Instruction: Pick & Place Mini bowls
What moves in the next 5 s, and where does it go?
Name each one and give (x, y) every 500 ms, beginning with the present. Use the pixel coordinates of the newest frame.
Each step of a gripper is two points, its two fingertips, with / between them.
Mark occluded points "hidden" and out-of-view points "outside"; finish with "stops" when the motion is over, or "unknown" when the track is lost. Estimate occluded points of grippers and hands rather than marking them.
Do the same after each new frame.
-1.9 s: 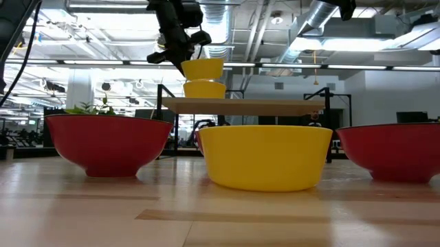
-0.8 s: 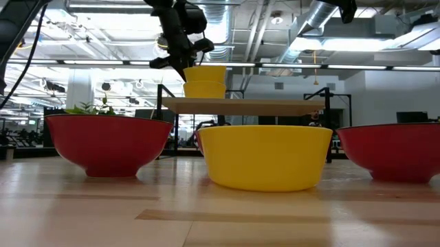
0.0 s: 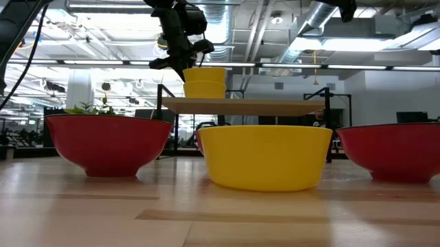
yellow plastic bowl: (204, 78) (204, 80) (205, 85) stops
robot's left gripper: (188, 85)/(188, 85) (187, 86)/(188, 85) (186, 86)/(191, 84) (186, 77)/(194, 74) (196, 66)/(201, 62) (195, 85)/(199, 82) (195, 22)/(197, 17) (150, 33)/(153, 25) (122, 73)/(124, 66) (111, 86)/(112, 79) (107, 90)/(107, 83)
robot's right gripper: outside outside outside outside outside outside/(306, 0) outside/(306, 1) outside/(306, 1) outside outside outside

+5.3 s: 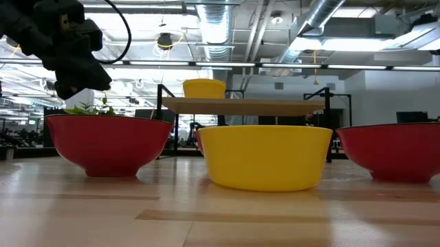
yellow plastic bowl: (265, 157) (265, 157) (265, 157) (265, 157) (265, 157) (262, 158) (274, 159) (271, 93) (225, 15) (202, 3) (192, 4)
robot's left gripper: (108, 87)/(108, 81) (112, 82)/(112, 75) (114, 79)/(113, 72) (116, 74)/(115, 67) (116, 73)/(115, 66) (116, 71)/(114, 63) (116, 71)/(114, 63) (117, 69)/(115, 61) (118, 66)/(117, 58) (123, 57)/(121, 49) (139, 5)/outside
robot's right gripper: outside (299, 4)/(299, 22) (285, 60)/(291, 82) (279, 107)/(288, 121) (278, 120)/(287, 129) (288, 151)/(294, 155) (290, 150)/(291, 150) (284, 105)/(284, 105) (237, 15)/(237, 15) (211, 4)/(211, 4) (205, 10)/(205, 10)

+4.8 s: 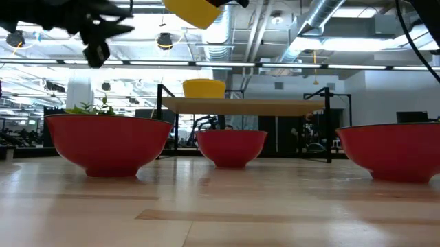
yellow plastic bowl: (194, 5) (190, 3) hidden hidden (192, 0) (189, 0) (183, 0) (183, 0) (205, 0) (210, 46) (210, 51)
robot's left gripper: (133, 28)/(131, 18) (143, 8)/outside outside outside outside outside outside outside outside (191, 52)/(191, 52) (188, 54)/(188, 54)
robot's right gripper: (205, 9)/(205, 9) outside outside outside outside outside outside outside outside outside/(284, 2) outside

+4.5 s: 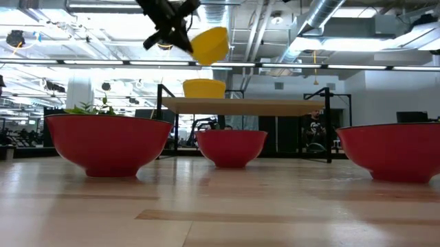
yellow plastic bowl: (210, 46) (210, 51) (210, 55) (208, 61) (204, 68) (203, 73) (204, 77) (203, 80) stops
robot's left gripper: (191, 52)/(191, 52) (188, 54)/(188, 54) (189, 50)/(189, 50) (186, 70)/(186, 70) (185, 71)/(185, 71) (182, 74)/(182, 74) (183, 76)/(183, 76) (182, 77)/(185, 76) (180, 71)/(187, 68) (191, 60)/(195, 57) (194, 79)/(196, 78)
robot's right gripper: outside/(284, 2) outside (302, 3)/(302, 9) (304, 15)/(303, 20) (304, 16)/(304, 21) (306, 19)/(305, 24) (306, 19)/(305, 24) (306, 19)/(305, 24) (307, 21)/(306, 26) stops

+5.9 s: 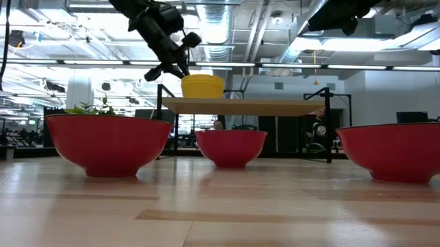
red bowl with patterned interior: (109, 144) (109, 144) (109, 144) (109, 144) (109, 144) (109, 144) (109, 144) (121, 126) (137, 104) (153, 81) (182, 43)
robot's left gripper: (189, 83)/(190, 83) (195, 33)/(196, 32) (151, 33)/(151, 33) (97, 73)/(97, 73) (79, 93)/(81, 89) (56, 115)/(67, 103) (70, 112)/(81, 102) (69, 133)/(81, 125) (76, 139)/(82, 134) (103, 115)/(103, 115) (182, 27)/(182, 27)
robot's right gripper: (309, 25)/(309, 29) (309, 25)/(309, 29) (308, 23)/(309, 29) (308, 23)/(309, 30) (308, 23)/(309, 30) (308, 23)/(309, 30) (310, 27)/(311, 33) (311, 28)/(312, 34) (311, 28)/(312, 34) (310, 27)/(311, 33) outside

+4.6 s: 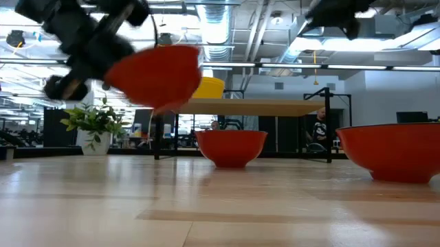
red bowl with patterned interior: (156, 77) (189, 34) (217, 0) (224, 0) (228, 0) (228, 0) (229, 0) (235, 5) (247, 29) (260, 56) (266, 60)
robot's left gripper: (124, 95)/(124, 94) (187, 17)/(187, 17) (201, 3)/(201, 3) outside outside outside outside outside outside outside outside
robot's right gripper: (305, 18)/(305, 25) outside outside outside outside outside outside outside (261, 6)/(261, 6) (270, 49)/(270, 49) (276, 50)/(276, 50)

